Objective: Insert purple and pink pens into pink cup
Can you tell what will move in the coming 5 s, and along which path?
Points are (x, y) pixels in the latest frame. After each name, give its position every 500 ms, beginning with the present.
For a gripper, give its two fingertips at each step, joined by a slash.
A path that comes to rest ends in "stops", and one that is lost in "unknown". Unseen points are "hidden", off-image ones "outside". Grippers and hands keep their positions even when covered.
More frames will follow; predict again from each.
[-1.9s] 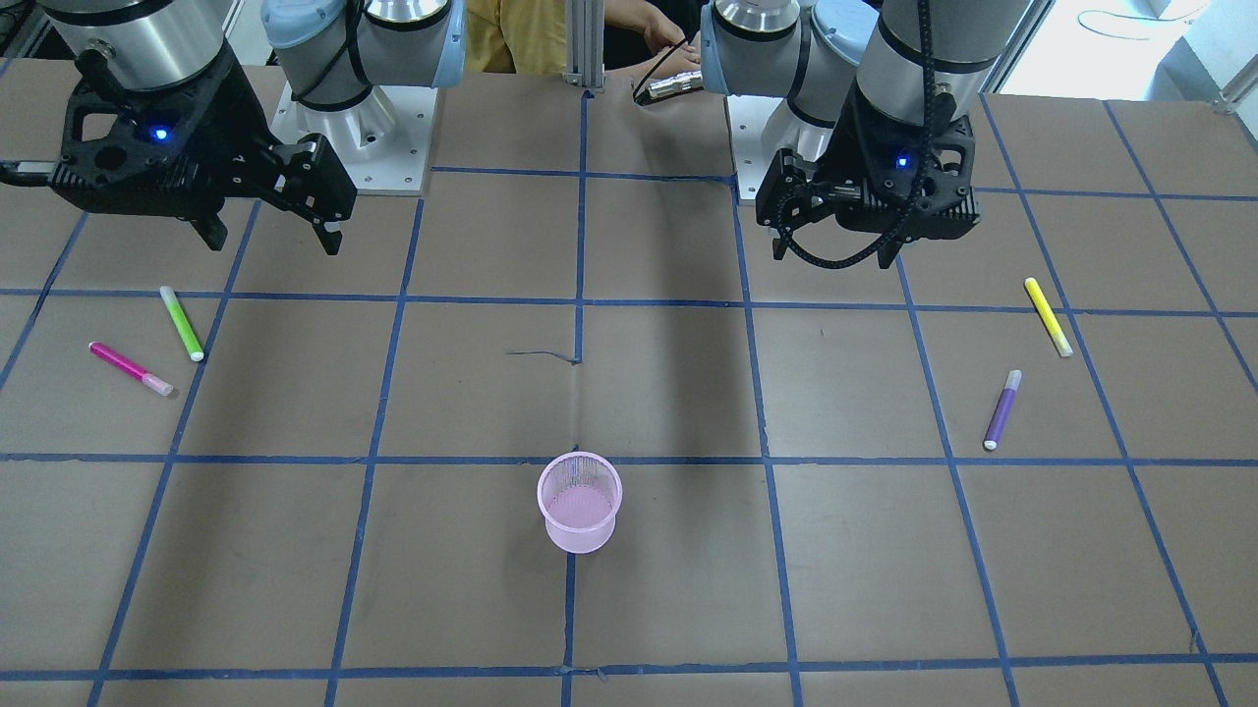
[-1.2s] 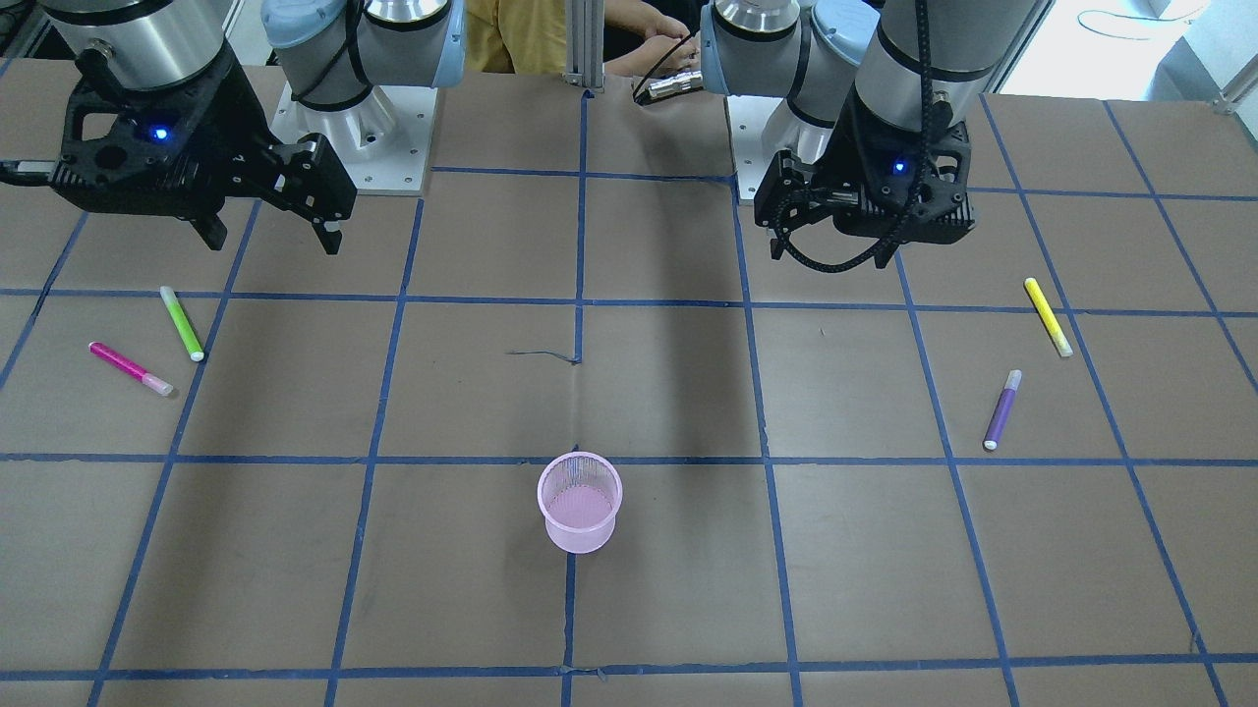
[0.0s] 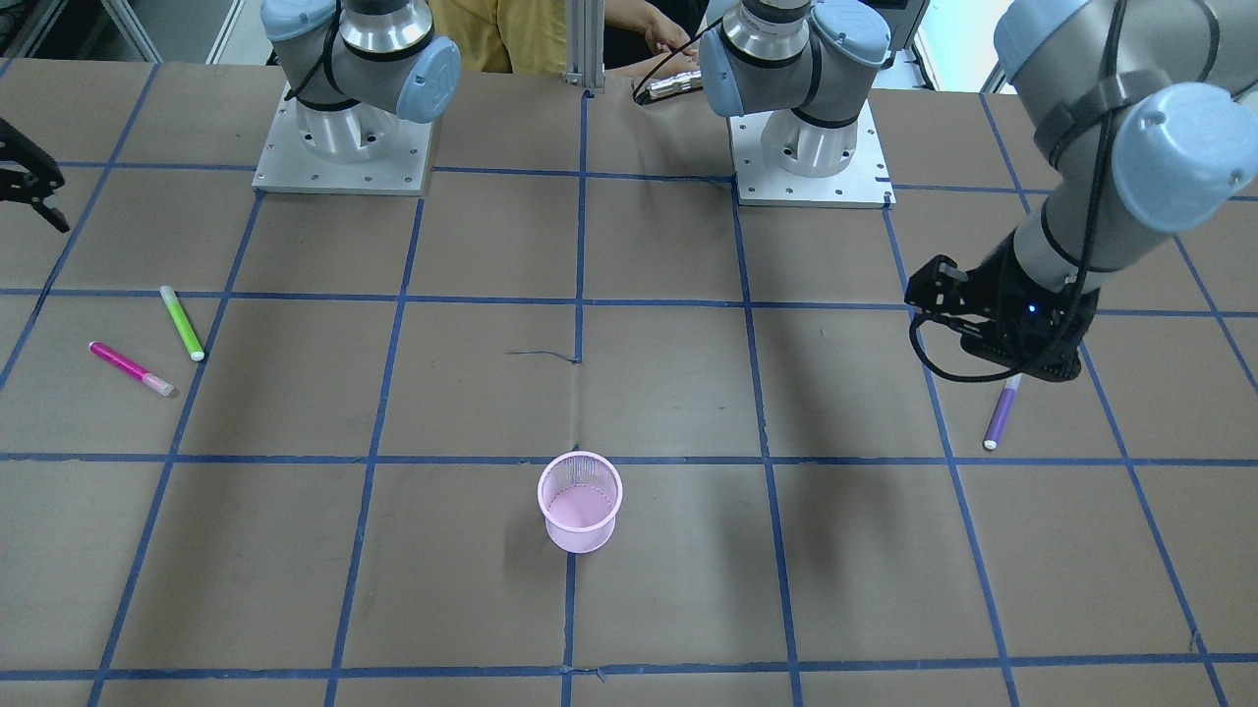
pink pen: (132, 369) (132, 369) (132, 369) (132, 369) (132, 369) (111, 364) (88, 357) (78, 348) (134, 353) (291, 396) (447, 439)
purple pen: (1003, 409) (1003, 409) (1003, 409) (1003, 409) (1003, 409) hidden hidden hidden hidden hidden (973, 381)
robot's left gripper: (995, 347)/(914, 320) (1038, 433)/(970, 392) (1041, 442)/(979, 403) (1036, 449)/(976, 411) (1028, 456)/(972, 422) (1014, 448)/(971, 421) (1001, 438)/(988, 430) (1004, 441)/(993, 434) (998, 421)/(987, 414) (990, 406)/(978, 399) (976, 401)/(964, 393)
robot's right gripper: (63, 230)/outside (16, 265)/outside (58, 302)/(0, 356) (107, 312)/(63, 364) (126, 325)/(93, 372) (122, 341)/(105, 365) (93, 346)/(85, 357) (17, 333)/(7, 344) (60, 317)/(52, 331) (218, 343)/(212, 357) (393, 404)/(388, 418)

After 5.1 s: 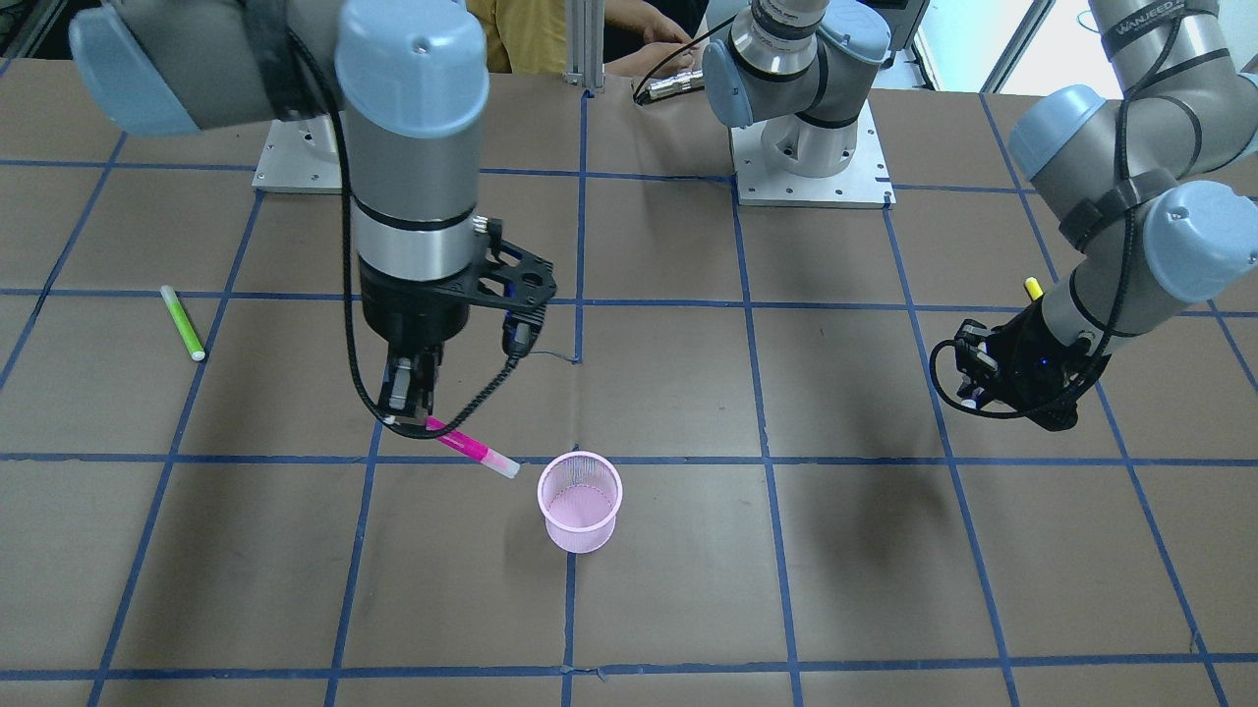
pink pen: (472, 446) (522, 451) (546, 471) (568, 493) stops
purple pen: (973, 381) (960, 385) (945, 387) (929, 390) (859, 398) (776, 432) (699, 481) (656, 494) (630, 491) (614, 500) (609, 497)
robot's left gripper: (974, 401)/(962, 393) (960, 401)/(948, 393) (951, 404)/(939, 395) (934, 410)/(922, 401) (875, 420)/(863, 410) (764, 441)/(751, 432) (704, 504)/(690, 495) (672, 511)/(656, 503) (653, 507)/(637, 501) (637, 516)/(622, 510) (623, 515)/(608, 510)
robot's right gripper: (417, 412)/(412, 427) (496, 428)/(493, 443) (516, 453)/(514, 468) (528, 453)/(522, 491) (466, 411)/(438, 493) (360, 341)/(273, 411) (361, 278)/(260, 299) (351, 269)/(246, 266) stops

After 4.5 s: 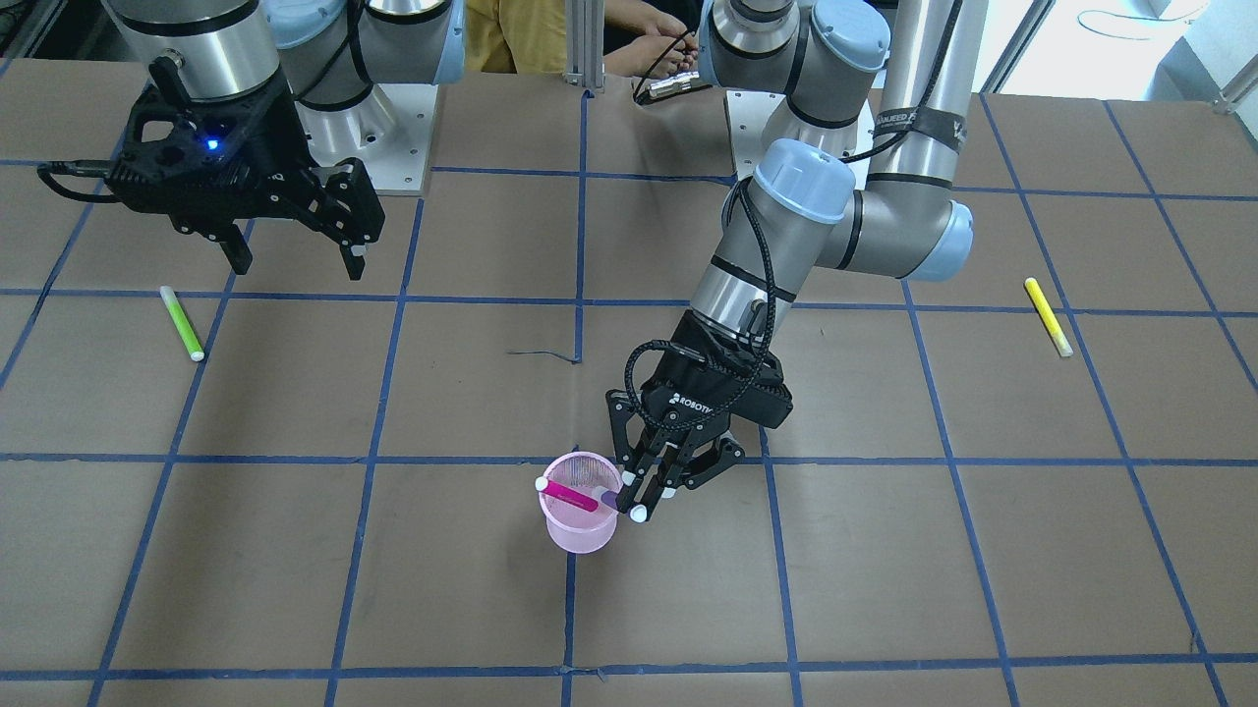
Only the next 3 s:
purple pen: (613, 501) (608, 497) (603, 494) (599, 492) (595, 496) stops
robot's left gripper: (636, 516)/(621, 510) (622, 515)/(607, 509) (620, 507)/(605, 502) (627, 501)/(599, 490) (661, 509)/(580, 478) (702, 471)/(614, 447) (845, 350)/(754, 336)

